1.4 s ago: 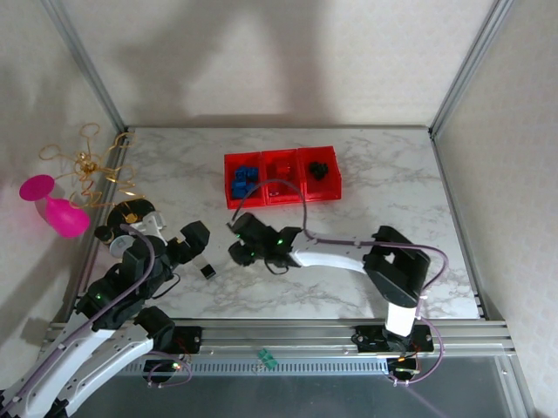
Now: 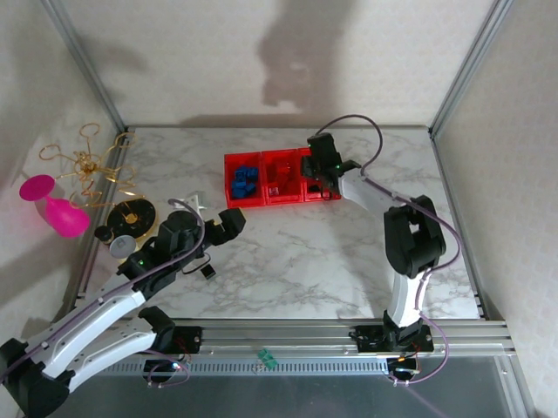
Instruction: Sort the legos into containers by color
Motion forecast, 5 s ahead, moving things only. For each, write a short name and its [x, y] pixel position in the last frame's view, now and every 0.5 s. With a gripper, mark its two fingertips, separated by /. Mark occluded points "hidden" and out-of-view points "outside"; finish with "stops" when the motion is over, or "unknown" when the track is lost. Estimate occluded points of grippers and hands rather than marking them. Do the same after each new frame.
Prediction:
square black lego brick: [208, 272] [208, 272] hidden hidden hidden hidden hidden hidden [316, 181] stops
robot's left gripper: [216, 220]/[241, 212] [188, 232]/[212, 220] [166, 241]/[188, 226] [161, 243]/[184, 227] [162, 242]/[184, 226] [179, 233]/[202, 219] [208, 221]/[233, 211] [218, 216]/[243, 208] [209, 212]/[236, 203] [153, 213]/[185, 197] [145, 217]/[175, 205]
robot's right gripper: [307, 165]/[324, 165] [245, 223]/[264, 214] [205, 267]/[223, 253] [202, 273]/[218, 259] [209, 269]/[216, 263] [231, 233]/[239, 229] [304, 177]/[313, 177] [313, 169]/[326, 169] [320, 159]/[350, 162] [381, 205]/[412, 216] [387, 197]/[416, 207]

